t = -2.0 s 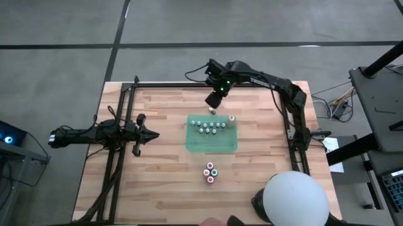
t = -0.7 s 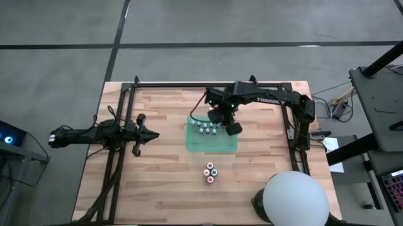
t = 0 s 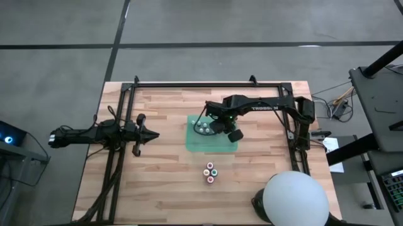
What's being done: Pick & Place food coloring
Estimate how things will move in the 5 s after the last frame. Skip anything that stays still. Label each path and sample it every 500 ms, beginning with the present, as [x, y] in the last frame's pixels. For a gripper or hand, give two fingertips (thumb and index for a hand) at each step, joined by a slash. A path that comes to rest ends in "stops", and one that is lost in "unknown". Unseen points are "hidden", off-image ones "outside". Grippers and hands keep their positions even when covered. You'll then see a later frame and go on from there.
robot's right gripper: [223, 131]/[222, 129] [219, 134]/[218, 132] [221, 132]/[220, 130] [221, 132]/[219, 131] [220, 133]/[219, 131] [221, 133]/[219, 132] [220, 134]/[218, 131] [220, 134]/[218, 130] [218, 131]/[215, 126] [212, 119]/[210, 114] [213, 108]/[214, 104]

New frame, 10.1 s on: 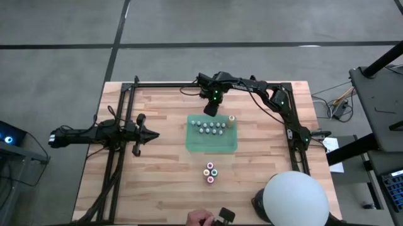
white-capped food coloring bottle: hidden hidden [205, 93] [205, 104] [206, 104] [207, 104] [207, 104] [207, 104] [207, 104] [208, 104] [212, 106]
human hand: [206, 223]/[213, 217] [213, 225]/[221, 223] outside outside outside outside outside outside outside outside outside
robot's left gripper: [160, 137]/[160, 137] [160, 137]/[160, 137] [160, 137]/[160, 137] [160, 137]/[160, 137] [160, 137]/[160, 137] [160, 136]/[160, 136] [149, 126]/[149, 126] [143, 114]/[143, 114] [159, 100]/[158, 108] [185, 99]/[185, 112] [195, 99]/[195, 112]
robot's right gripper: [213, 108]/[213, 106] [207, 99]/[207, 97] [206, 96]/[206, 94] [206, 107]/[206, 105] [206, 111]/[205, 109] [207, 110]/[207, 108] [208, 108]/[208, 106] [208, 108]/[208, 106] [208, 108]/[209, 106] [209, 108]/[209, 106] [213, 110]/[213, 109]

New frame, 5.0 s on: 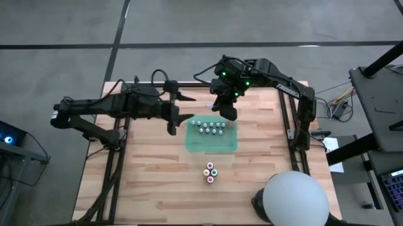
white-capped food coloring bottle: [212, 106] [212, 107] [212, 110] [212, 114] [213, 117] stops
robot's left gripper: [195, 99]/[195, 112] [199, 99]/[198, 111] [208, 99]/[207, 110] [211, 107]/[209, 118] [212, 109]/[209, 120] [213, 111]/[210, 123] [213, 113]/[210, 124] [214, 116]/[212, 124] [214, 115]/[213, 122] stops
robot's right gripper: [213, 110]/[213, 109] [214, 111]/[214, 109] [214, 114]/[214, 112] [215, 117]/[214, 116] [216, 122]/[215, 120] stops

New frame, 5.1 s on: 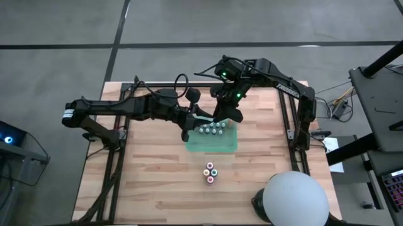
white-capped food coloring bottle: [212, 119] [209, 113] [204, 112] [200, 117] [197, 124] hidden hidden hidden hidden hidden hidden
robot's left gripper: [213, 117]/[213, 120] [210, 111]/[210, 113] [202, 107]/[201, 109] [200, 114]/[199, 117] [196, 123]/[196, 125] [196, 128]/[195, 130] stops
robot's right gripper: [215, 122]/[214, 118] [220, 118]/[218, 112] [224, 104]/[224, 97] [225, 99]/[225, 92] stops

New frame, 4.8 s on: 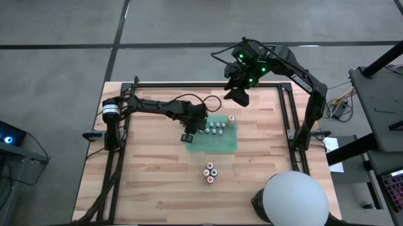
robot's left gripper: [196, 128]/[196, 130] [196, 128]/[196, 130] [197, 129]/[196, 131] [197, 128]/[196, 132] [197, 126]/[196, 130] [193, 124]/[192, 129] [190, 117]/[190, 121] [187, 114]/[188, 119] [185, 119]/[185, 124] [179, 125]/[178, 130] [177, 123]/[176, 128]
robot's right gripper: [225, 98]/[225, 91] [225, 98]/[225, 91] [225, 98]/[225, 91] [225, 98]/[225, 91] [224, 98]/[225, 91] [229, 102]/[229, 94] [230, 109]/[229, 101] [225, 125]/[223, 116] [219, 138]/[217, 130] [216, 148]/[215, 139] [212, 152]/[211, 143]

